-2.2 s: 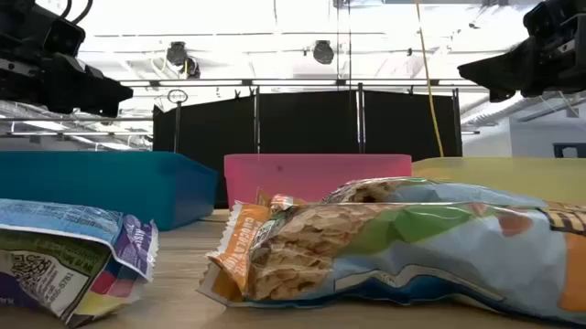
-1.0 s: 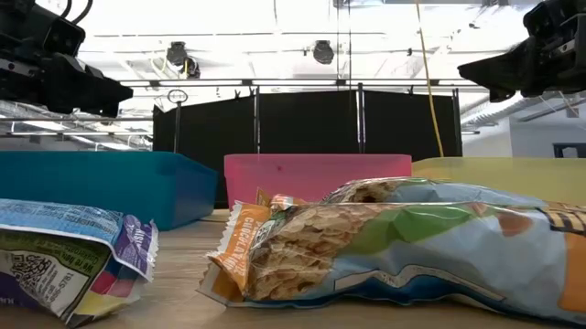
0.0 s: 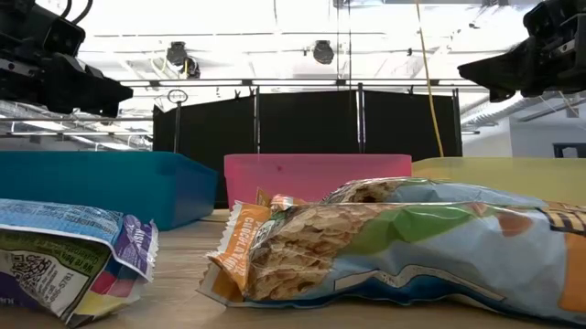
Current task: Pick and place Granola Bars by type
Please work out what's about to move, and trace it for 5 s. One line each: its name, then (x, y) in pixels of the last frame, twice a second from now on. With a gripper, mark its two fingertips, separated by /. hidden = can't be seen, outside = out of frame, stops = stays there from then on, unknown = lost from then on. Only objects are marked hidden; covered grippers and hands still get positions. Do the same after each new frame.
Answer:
robot's left gripper: (133, 95)/(130, 94) (133, 95)/(130, 95) (133, 95)/(130, 94) (133, 95)/(130, 94) (134, 89)/(131, 87) (141, 60)/(139, 58) (119, 18)/(116, 15) (60, 38)/(56, 34) outside outside outside
robot's right gripper: (455, 86)/(455, 86) (455, 86)/(455, 86) (455, 86)/(455, 86) (455, 86)/(455, 86) (455, 86)/(455, 86) (454, 71)/(454, 71) stops

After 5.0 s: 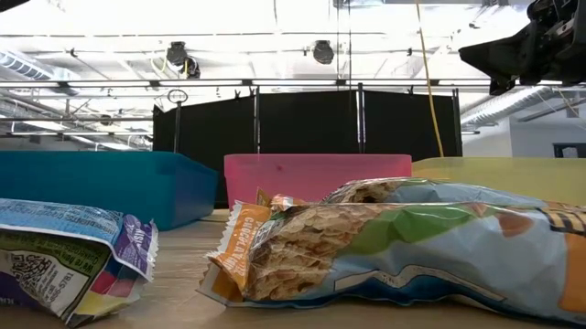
blue and purple granola bar: hidden hidden (70, 72) (129, 140) hidden hidden hidden hidden hidden hidden hidden
robot's left gripper: outside outside (62, 106)/(57, 104) (109, 160)/(107, 161) (92, 201)/(88, 202) (81, 150)/(54, 154) (5, 46)/outside outside outside (70, 16)/(69, 16) (126, 31)/(123, 30)
robot's right gripper: (454, 68)/(454, 68) (454, 68)/(454, 68) (454, 67)/(454, 67) (454, 67)/(454, 67) (454, 67)/(454, 67) (454, 69)/(454, 69) (454, 68)/(454, 68) (454, 67)/(454, 67) (455, 64)/(455, 64) (455, 52)/(455, 52) (414, 15)/(414, 15)

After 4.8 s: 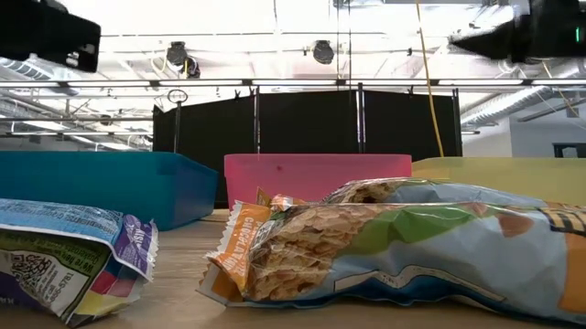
robot's left gripper: (104, 29)/(102, 29) (145, 25)/(142, 24) (149, 40)/(147, 39) (149, 42)/(146, 42) (147, 53)/(145, 52) stops
robot's right gripper: (444, 35)/(444, 35) (388, 32)/(388, 32) (489, 98)/(455, 102) outside/(507, 188) outside/(562, 265) (543, 171)/(525, 173) (418, 96)/(415, 97) (442, 182)/(438, 181) (449, 197)/(438, 194) (442, 137)/(429, 134) (456, 27)/(455, 28)

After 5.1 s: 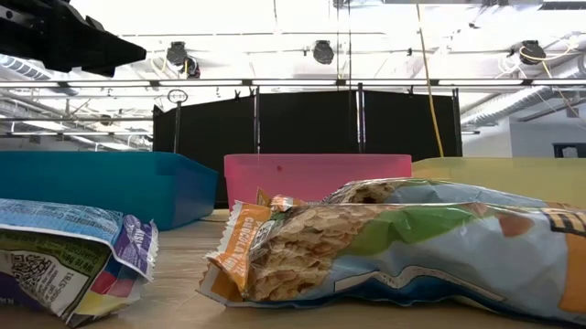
green and purple granola bar: hidden hidden hidden hidden hidden hidden hidden hidden hidden (106, 113) (111, 141)
robot's left gripper: (148, 52)/(145, 51) (148, 51)/(145, 51) (149, 48)/(147, 46) (161, 11)/(160, 11) (16, 20)/(15, 19) outside outside outside outside (84, 75)/(81, 75) (91, 184)/(87, 186)
robot's right gripper: outside (465, 23)/(465, 23) (461, 61)/(461, 61) (453, 78)/(453, 78) (465, 63)/(465, 63) (464, 52)/(464, 52) stops

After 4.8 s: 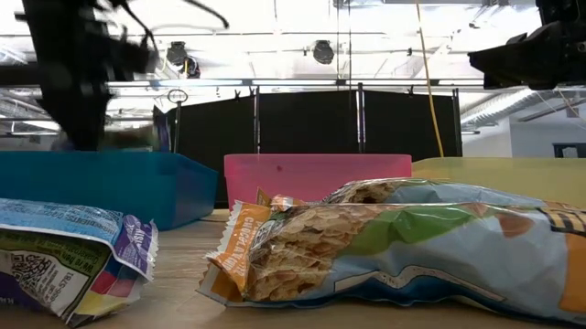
robot's left gripper: (92, 157)/(89, 158) (96, 190)/(92, 192) (91, 172)/(72, 177) outside (133, 19)/(133, 19) (139, 52)/(138, 52) (149, 56)/(148, 57) (149, 48)/(148, 48) stops
robot's right gripper: (464, 54)/(464, 54) (465, 55)/(465, 55) (465, 59)/(465, 59) (476, 51)/(476, 51) (476, 49)/(475, 49) (457, 36)/(457, 36) outside outside outside outside outside

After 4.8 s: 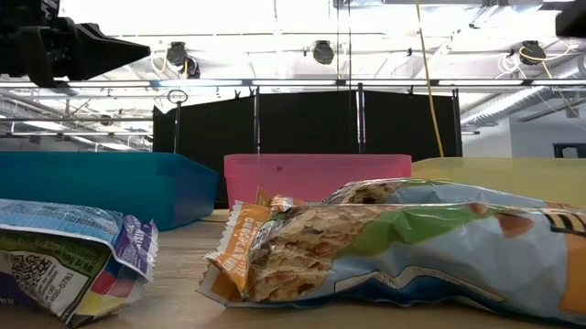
robot's left gripper: (149, 47)/(148, 49) (149, 47)/(148, 49) (149, 48)/(148, 49) (149, 48)/(148, 49) (149, 48)/(148, 49) (149, 48)/(148, 49) (149, 48)/(148, 49) (149, 47)/(148, 48) (149, 43)/(147, 42) (162, 43)/(162, 43) outside
robot's right gripper: outside outside outside outside (443, 135)/(442, 135) (481, 195)/(479, 195) (456, 136)/(443, 142) (438, 21)/(437, 21) (464, 57)/(464, 57) (461, 66)/(461, 66) (462, 66)/(462, 66)

